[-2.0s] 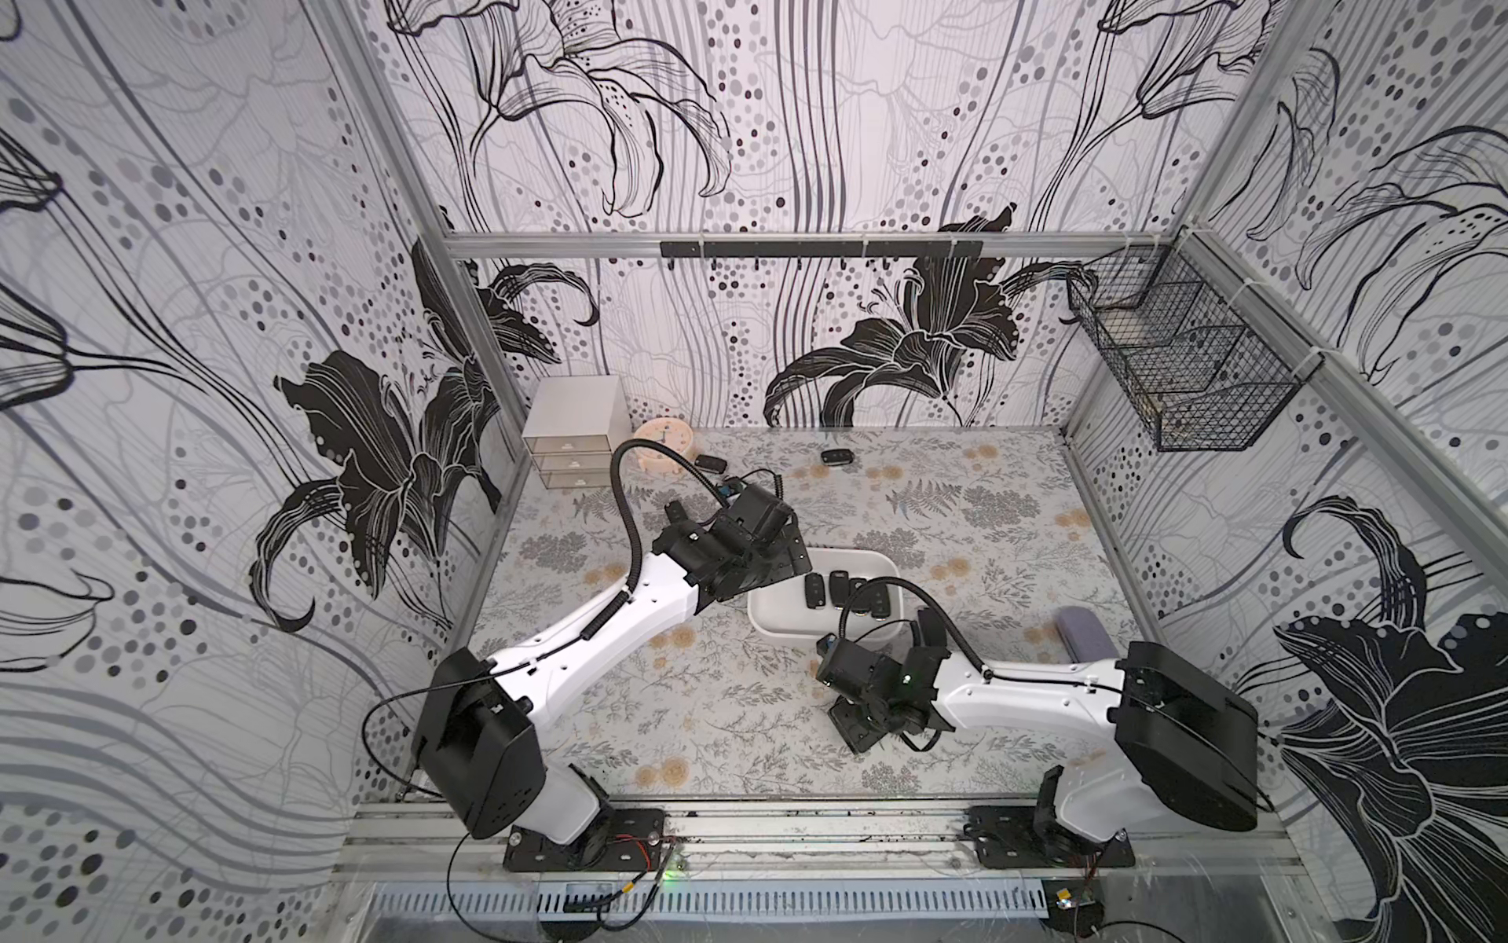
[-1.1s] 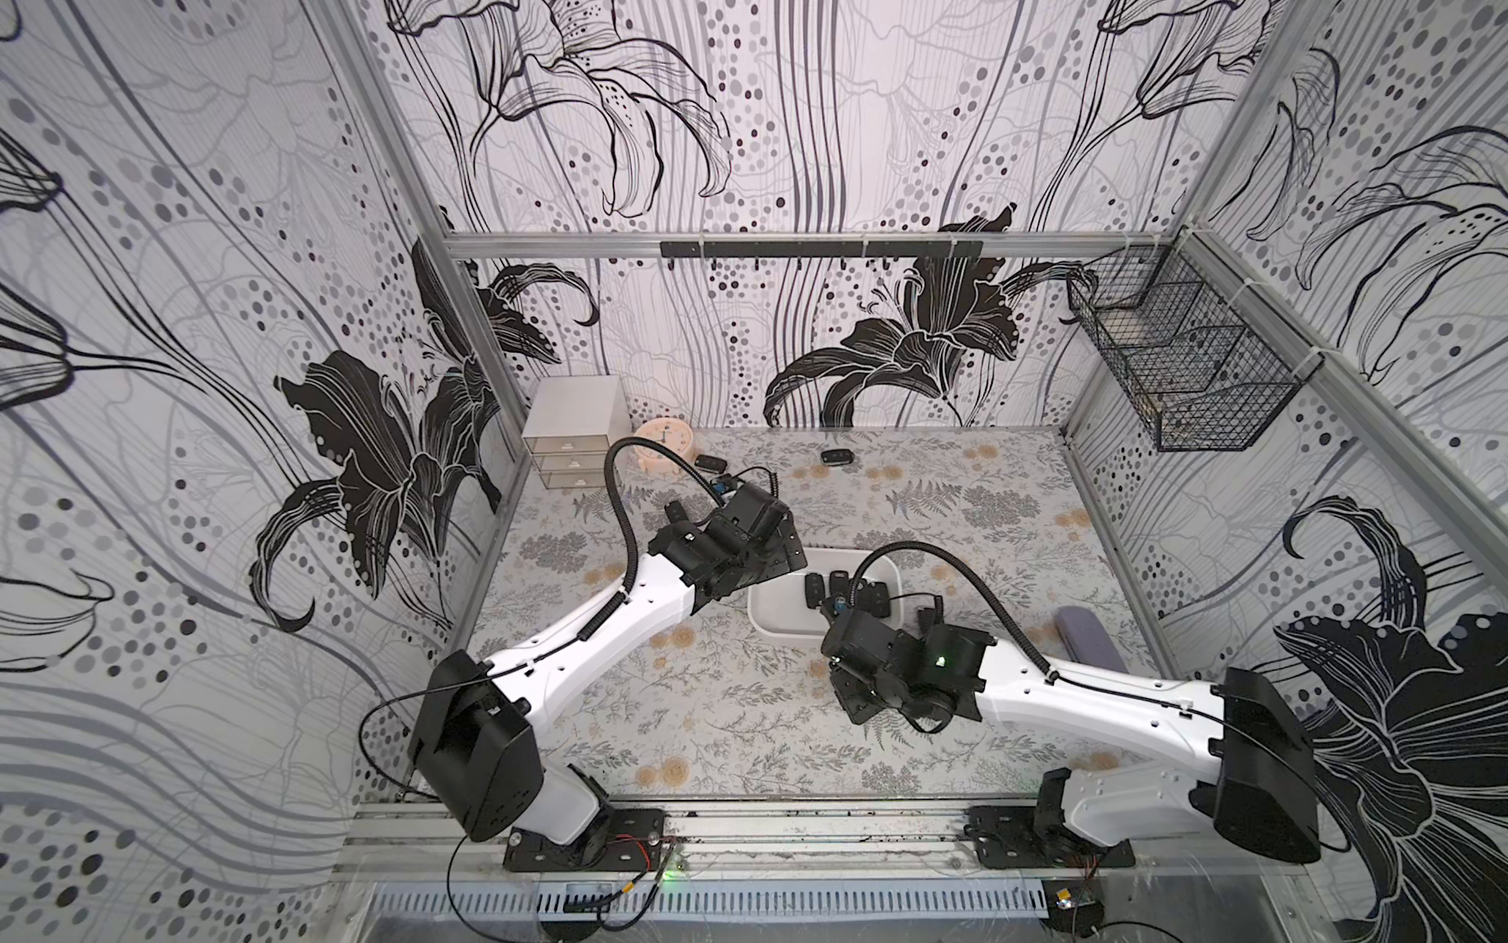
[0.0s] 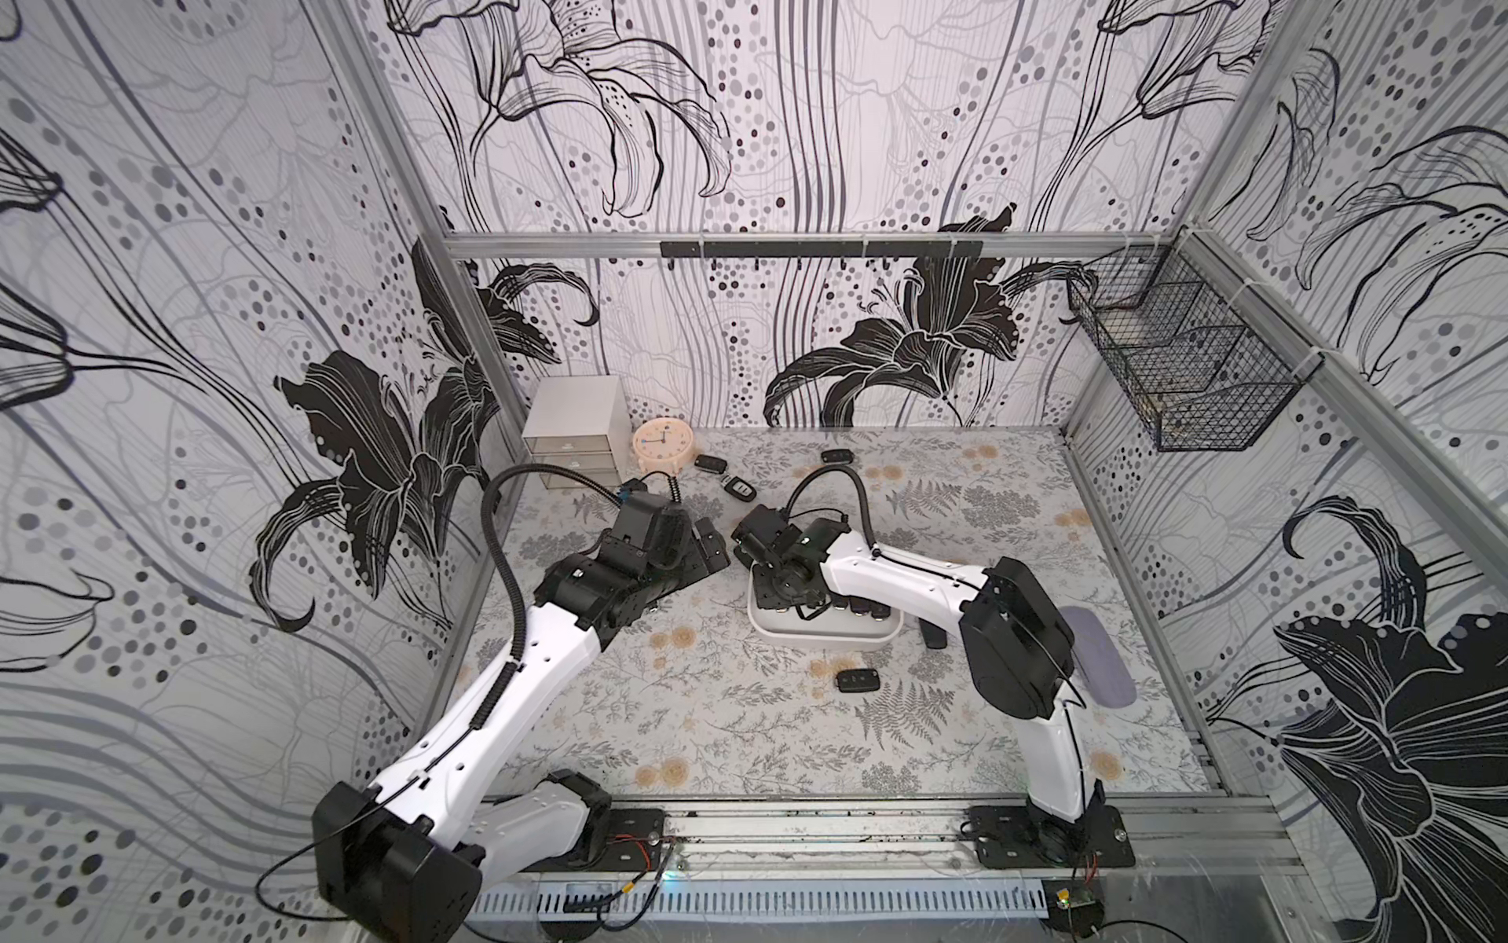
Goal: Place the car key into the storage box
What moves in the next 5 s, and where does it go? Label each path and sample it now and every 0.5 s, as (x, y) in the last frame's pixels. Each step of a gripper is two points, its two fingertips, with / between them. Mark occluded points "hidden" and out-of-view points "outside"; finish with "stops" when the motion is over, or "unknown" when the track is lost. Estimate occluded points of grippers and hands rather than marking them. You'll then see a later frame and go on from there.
robot's left gripper: (667, 569)/(724, 543) (669, 594)/(726, 571) (670, 599)/(726, 575) (671, 602)/(727, 578) (687, 605)/(741, 580) (719, 607)/(776, 584) (730, 611)/(788, 588) (727, 620)/(787, 595) (725, 623)/(784, 596) (754, 652)/(808, 636) (800, 671)/(842, 664)
robot's right gripper: (772, 591)/(791, 589) (781, 588)/(800, 586) (795, 585)/(814, 584) (786, 583)/(819, 581) (796, 586)/(854, 583) (838, 639)/(894, 630) (843, 679)/(895, 664) (824, 697)/(872, 676) (813, 728)/(860, 700) (838, 714)/(888, 689) (884, 727)/(935, 710)

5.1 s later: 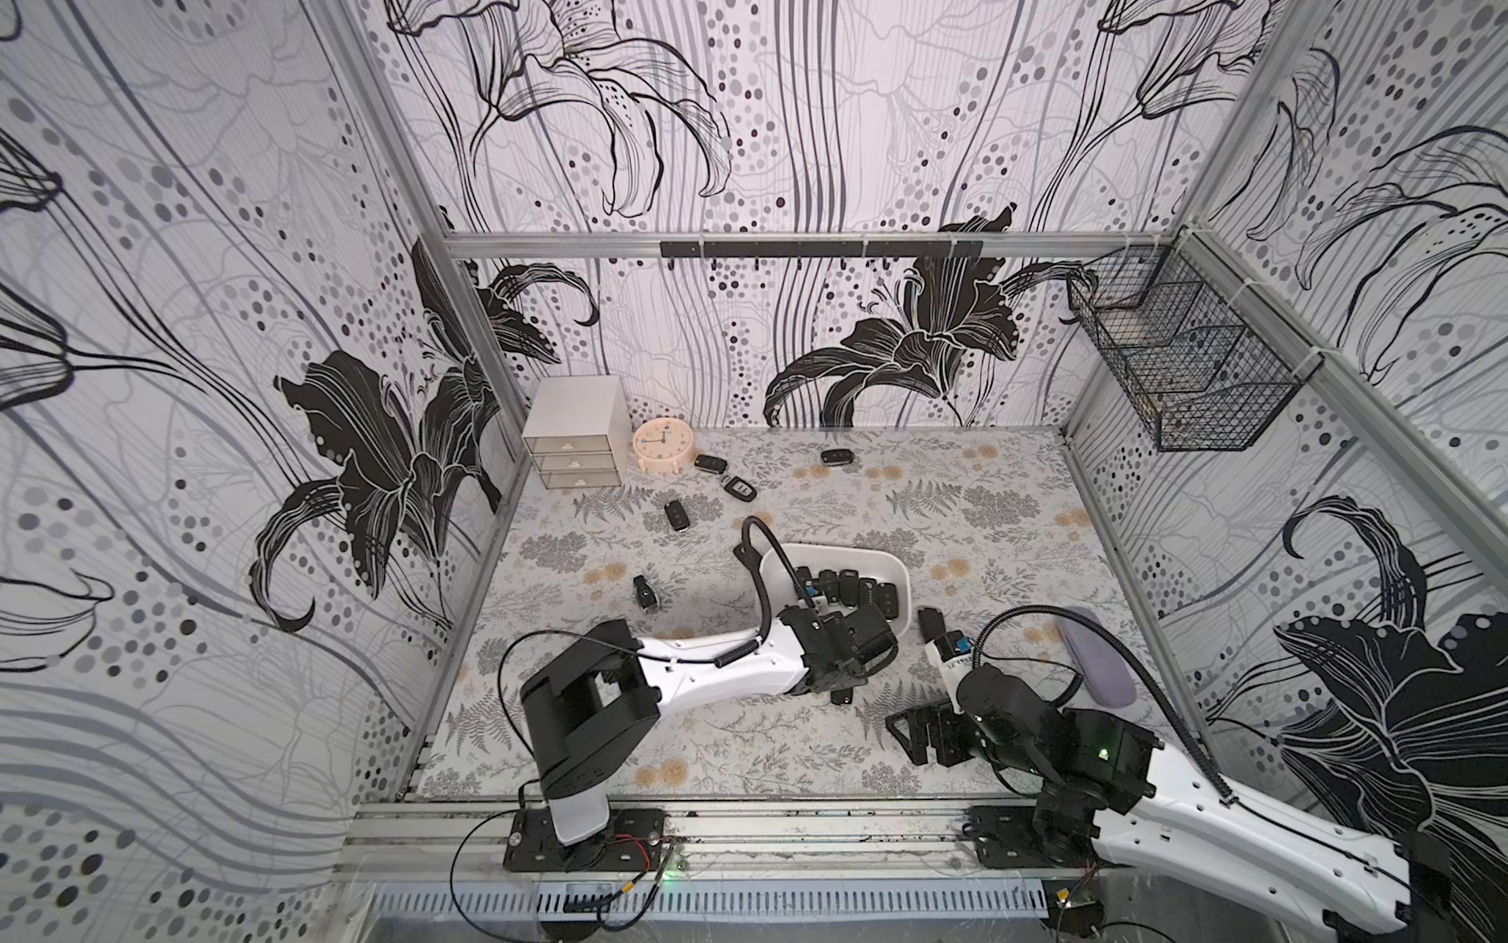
black car key: (841, 684) (841, 684) hidden hidden hidden hidden (785, 582) stops
robot's left gripper: (809, 671)/(849, 666) (823, 686)/(858, 685) (821, 691)/(854, 691) (823, 693)/(842, 693) (814, 665)/(834, 664) (785, 599)/(804, 598) (774, 584)/(792, 584) (774, 587)/(791, 588) (773, 586)/(793, 588) (774, 576)/(800, 578) (769, 556)/(807, 555)
robot's right gripper: (887, 727)/(938, 711) (892, 728)/(944, 713) (892, 728)/(944, 713) (892, 728)/(944, 713) (878, 718)/(928, 702) (863, 689)/(915, 674) (854, 644)/(908, 638) (855, 636)/(909, 631) (854, 636)/(909, 632) (854, 626)/(909, 624) (880, 597)/(938, 603)

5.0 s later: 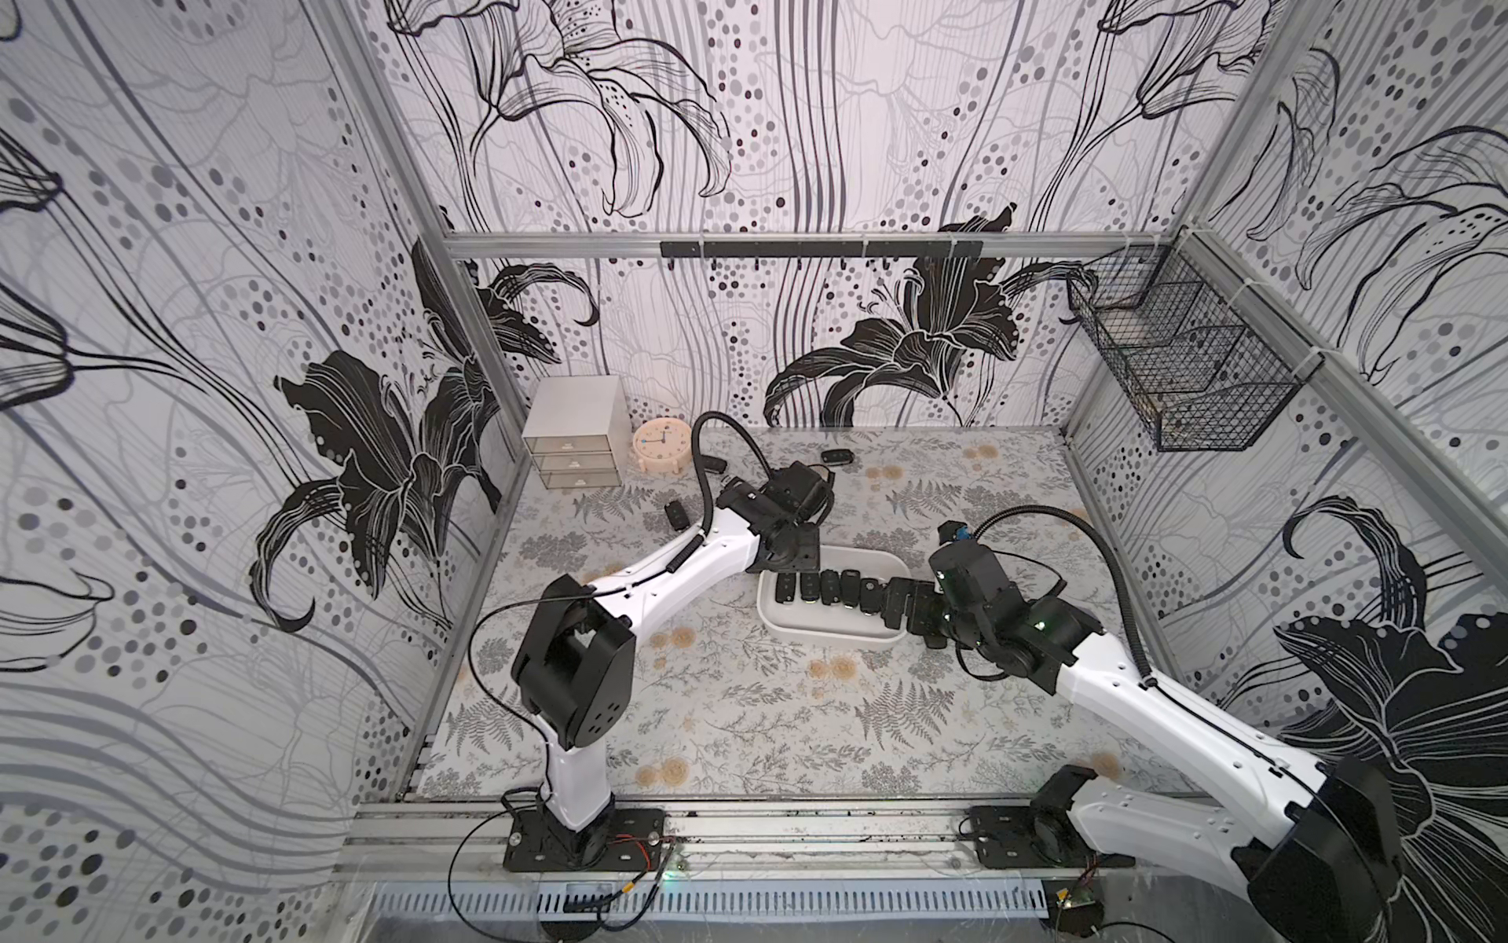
black car key: (836, 457) (836, 457) (836, 457) (836, 457) (836, 457) (831, 458) (806, 462) (775, 472) (775, 468) (761, 472) (743, 477)
robot's left gripper: (769, 556)/(807, 555) (720, 553)/(779, 546) (695, 554)/(754, 542) (677, 551)/(735, 531) (670, 554)/(727, 531) (666, 553)/(723, 529) (666, 554)/(722, 529) (666, 557)/(722, 533) (659, 561)/(716, 536) (655, 570)/(713, 545) (648, 567)/(705, 541)
robot's right gripper: (880, 597)/(938, 603) (864, 558)/(922, 566) (829, 475)/(881, 485) (834, 419)/(877, 433) (832, 421)/(870, 435) (825, 434)/(858, 448) (795, 449)/(825, 461) (765, 468)/(799, 476) (769, 445)/(801, 459) (726, 466)/(759, 477) (720, 478)/(755, 488)

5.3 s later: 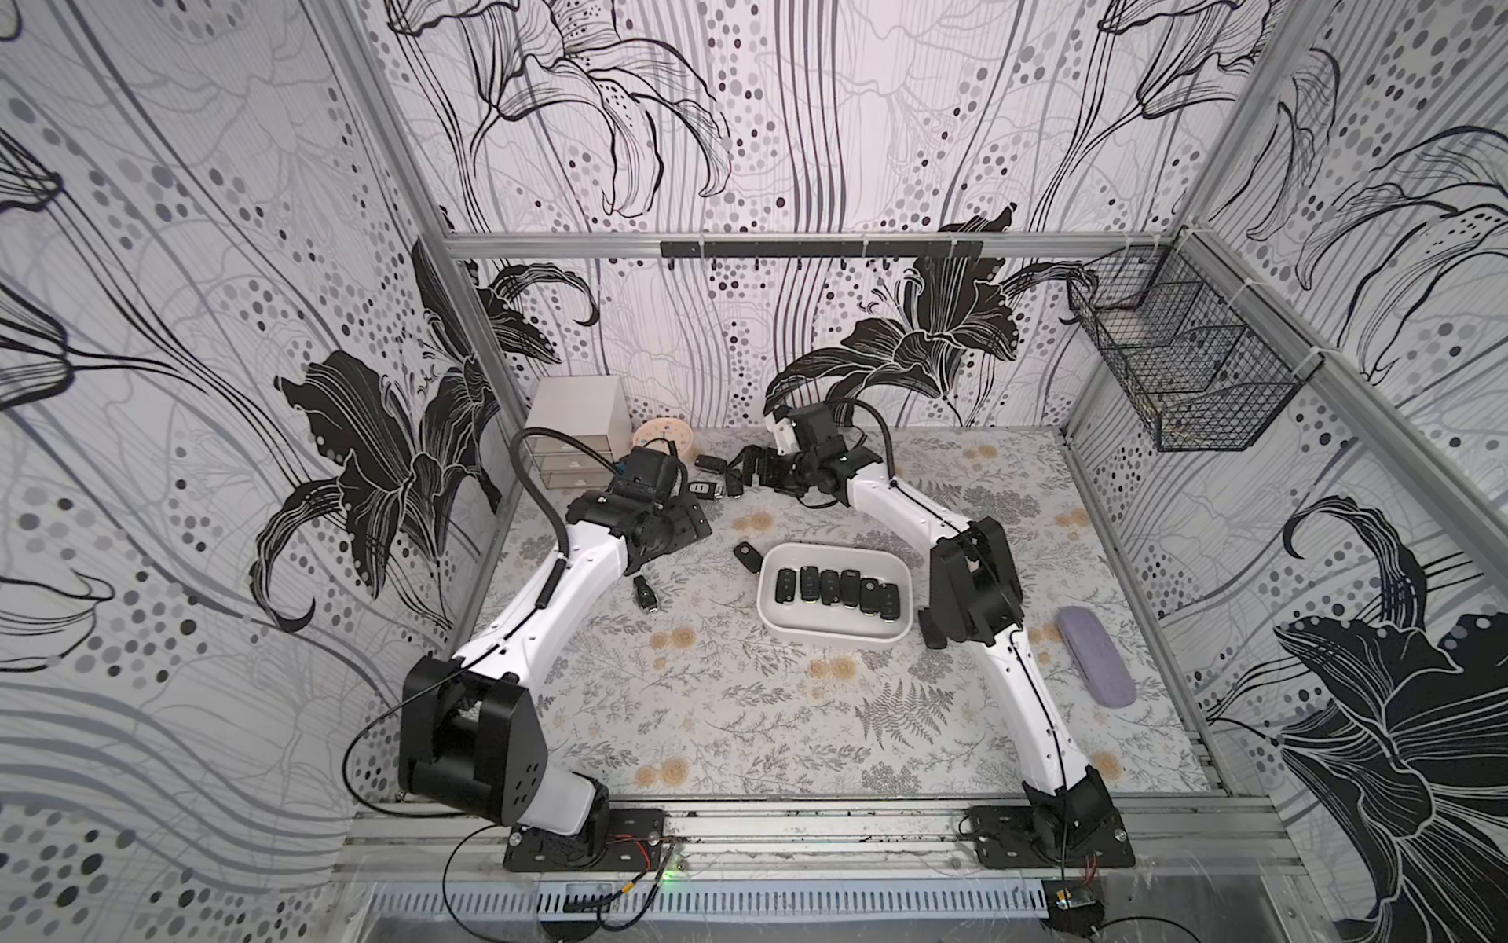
black car key: (733, 481) (733, 481) (733, 481) (733, 481) (732, 481) (728, 492) (715, 530) (709, 549) (711, 549) (732, 548) (758, 563)
robot's left gripper: (645, 549)/(697, 523) (676, 496)/(710, 479) (705, 474)/(733, 460) (713, 476)/(737, 466) (715, 475)/(736, 468) (716, 483)/(734, 477) (702, 534)/(721, 528) (696, 543)/(717, 538) (695, 544)/(712, 541) (714, 524)/(733, 522) (766, 555)/(786, 556)
robot's right gripper: (732, 466)/(769, 475) (786, 472)/(829, 482) (810, 480)/(855, 489) (814, 486)/(860, 496) (814, 493)/(860, 503) (813, 494)/(858, 507) (810, 495)/(853, 510) (807, 500)/(850, 515) (811, 513)/(855, 527) (828, 549)/(876, 561) (861, 561)/(911, 572)

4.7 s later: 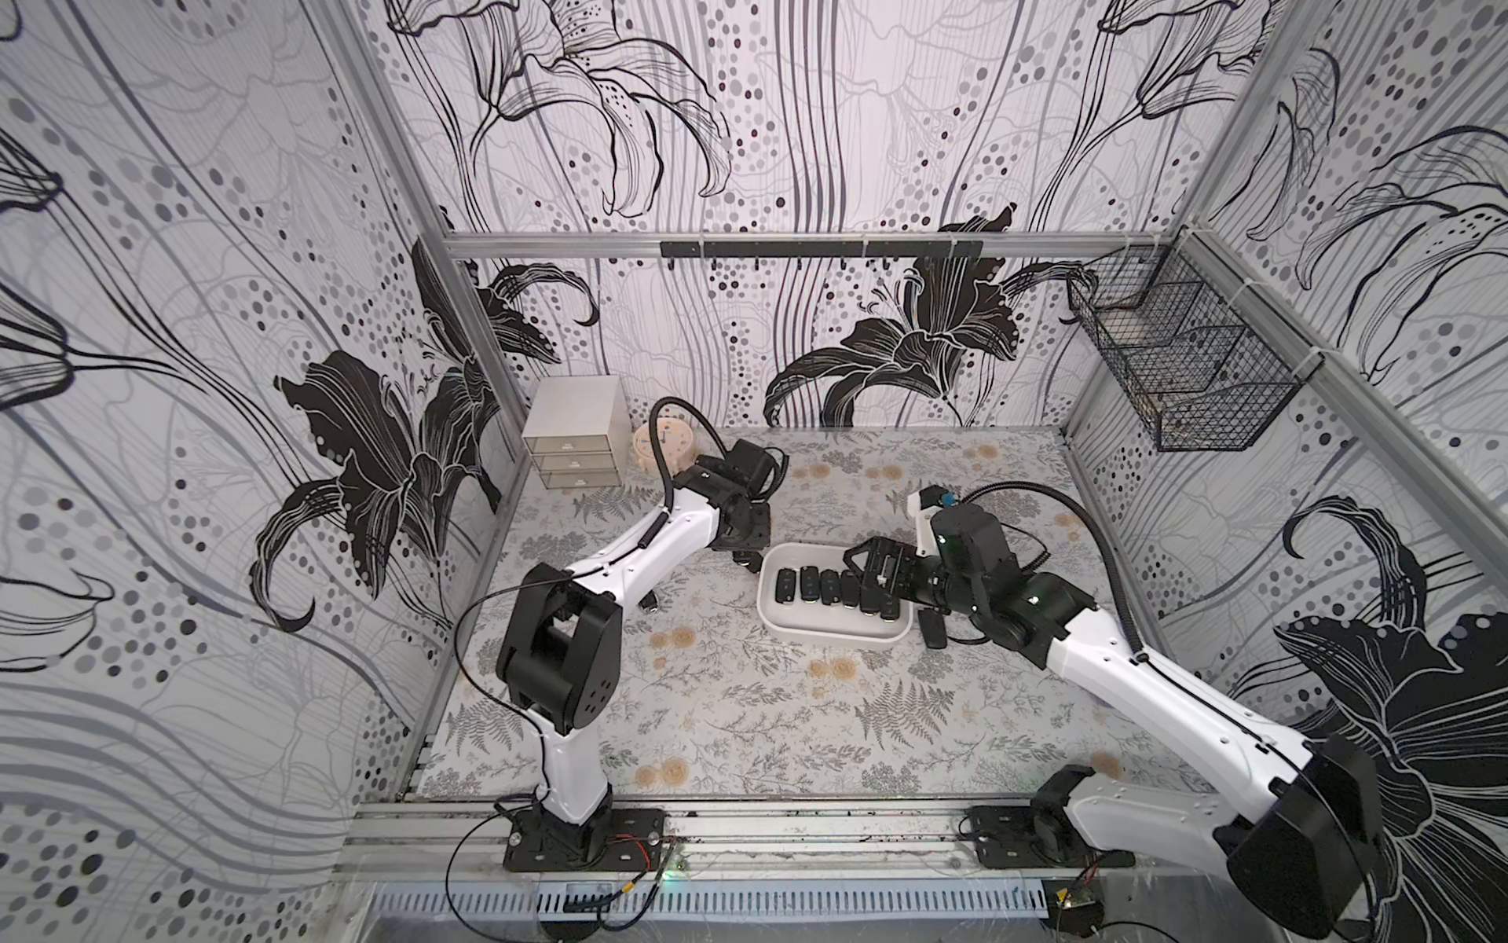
black car key: (740, 547) (770, 574) (782, 591) (782, 603) (782, 611) (784, 603) (789, 598) (791, 596) (799, 604) (799, 618) (799, 622)
robot's left gripper: (735, 536)/(755, 536) (774, 565)/(793, 567) (777, 585)/(797, 586) (776, 589)/(795, 591) (774, 600)/(793, 601) (773, 595)/(792, 597) (783, 588)/(802, 589) (780, 582)/(800, 581) (791, 599)/(808, 591) (788, 621)/(800, 606) (782, 628)/(794, 607)
robot's right gripper: (846, 557)/(894, 570) (871, 571)/(922, 579) (878, 585)/(929, 589) stops

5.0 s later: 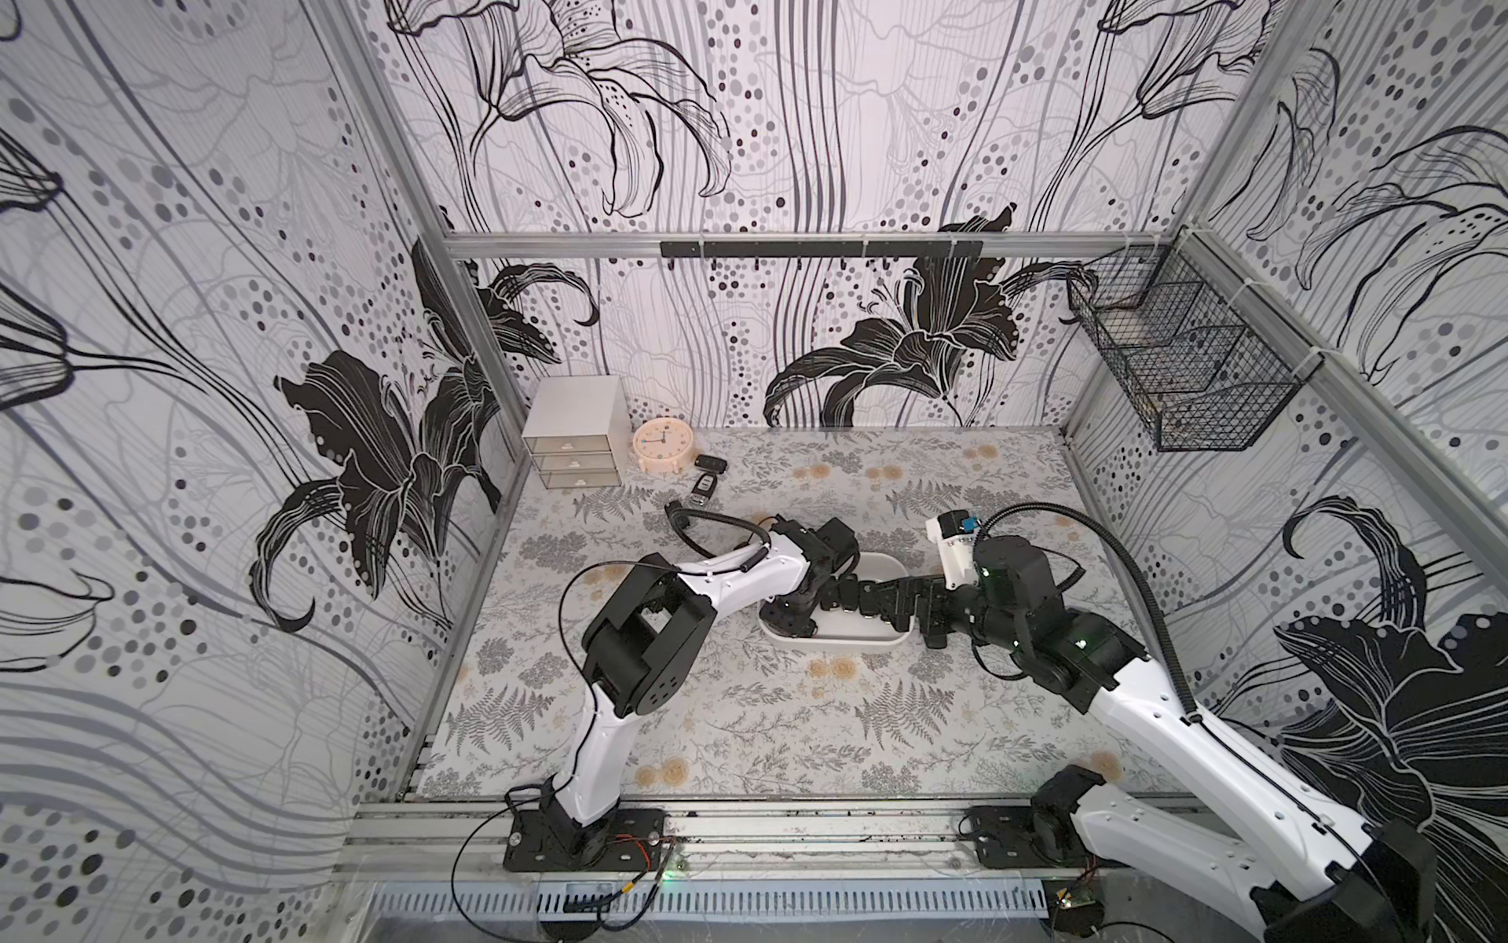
black car key: (931, 627) (931, 627) (931, 627) (931, 627) (931, 627) (937, 625) (943, 606) (912, 598) (871, 612) (855, 622) (850, 624)
robot's left gripper: (782, 628)/(794, 607) (777, 612)/(795, 589) (770, 578)/(820, 547) (759, 559)/(813, 535) (758, 556)/(813, 532) (753, 560)/(808, 536) (751, 563)/(806, 539) (737, 570)/(792, 545) (717, 584)/(771, 558) stops
robot's right gripper: (871, 591)/(920, 585) (894, 588)/(948, 590) (914, 616)/(969, 626) (918, 628)/(964, 638) (916, 630)/(956, 637) (923, 623)/(947, 626) (935, 601)/(959, 603) (892, 577)/(914, 570) (860, 610)/(877, 595) (847, 628)/(863, 611) (842, 631)/(866, 607)

